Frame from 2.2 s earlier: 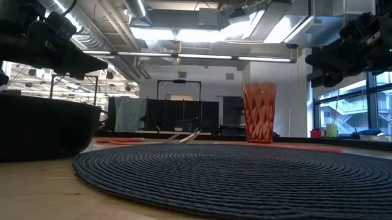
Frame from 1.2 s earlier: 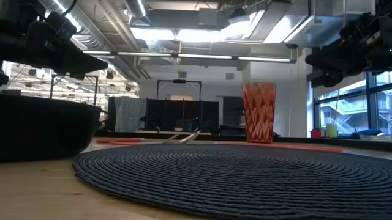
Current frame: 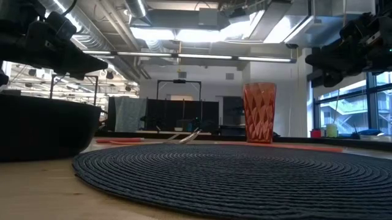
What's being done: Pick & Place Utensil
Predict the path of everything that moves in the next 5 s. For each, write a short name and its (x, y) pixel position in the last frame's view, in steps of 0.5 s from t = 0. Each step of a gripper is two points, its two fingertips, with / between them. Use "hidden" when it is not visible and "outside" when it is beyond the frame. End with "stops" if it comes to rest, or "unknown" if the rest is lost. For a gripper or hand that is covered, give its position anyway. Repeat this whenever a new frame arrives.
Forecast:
robot's left gripper: (107, 67)/(107, 67) (107, 67)/(107, 67) (107, 67)/(107, 67) (107, 67)/(107, 67) (107, 67)/(107, 67) (107, 66)/(107, 66) (108, 65)/(108, 65) (110, 60)/(110, 59) (110, 60)/(110, 60) (110, 60)/(110, 60) (111, 22)/(111, 22)

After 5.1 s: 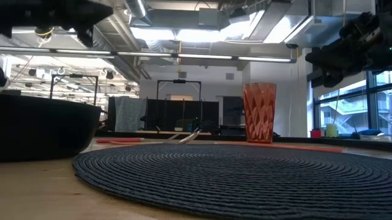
black bowl: (28, 127) (28, 127) (28, 127) (28, 127) (28, 127) (28, 127) (28, 127) (28, 127) (28, 127) (28, 126) (46, 87)
robot's left gripper: (115, 12)/(115, 11) (136, 9)/(136, 9) (116, 14)/(116, 14) (70, 28)/(70, 28) (20, 64)/(3, 63) (16, 63)/outside (10, 79)/outside (2, 105)/outside (21, 115)/outside (8, 119)/(1, 120) outside

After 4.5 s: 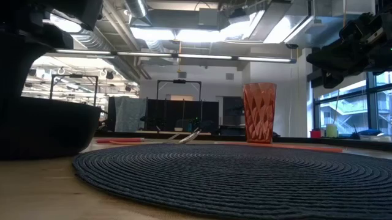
black bowl: (28, 126) (46, 87) (65, 48) (91, 23) (147, 54) (202, 84) (247, 109) (250, 113) (243, 125) (245, 127) (248, 130)
robot's left gripper: (8, 119)/(1, 120) outside (29, 13)/(29, 13) outside (125, 22)/(125, 22) (212, 57)/(212, 57) (218, 104)/(217, 104) (217, 103)/(217, 103) (211, 114)/(210, 114) (218, 118)/(215, 118) (226, 107)/(219, 106)

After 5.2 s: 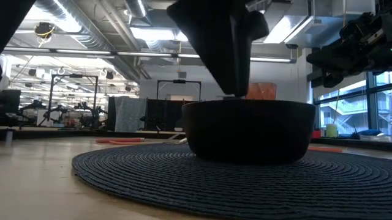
robot's left gripper: (238, 94)/(228, 92) outside outside outside (132, 7)/(132, 7) (125, 20)/(125, 20) (110, 30)/(110, 30) (105, 38)/(105, 38) (107, 50)/(107, 50) (106, 30)/(106, 30) (106, 31)/(106, 31)

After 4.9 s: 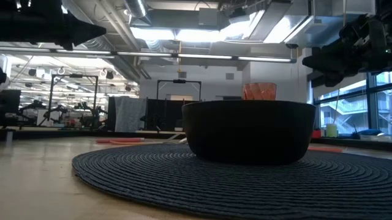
robot's right gripper: (305, 69)/(304, 69) (307, 68)/(307, 69) (307, 68)/(307, 69) (307, 68)/(307, 69) (307, 62)/(306, 63) (300, 37)/(300, 38) (275, 38)/(275, 38) (270, 50)/(270, 50) (265, 65)/(265, 67) (267, 62)/(263, 66) (264, 72)/(257, 76)

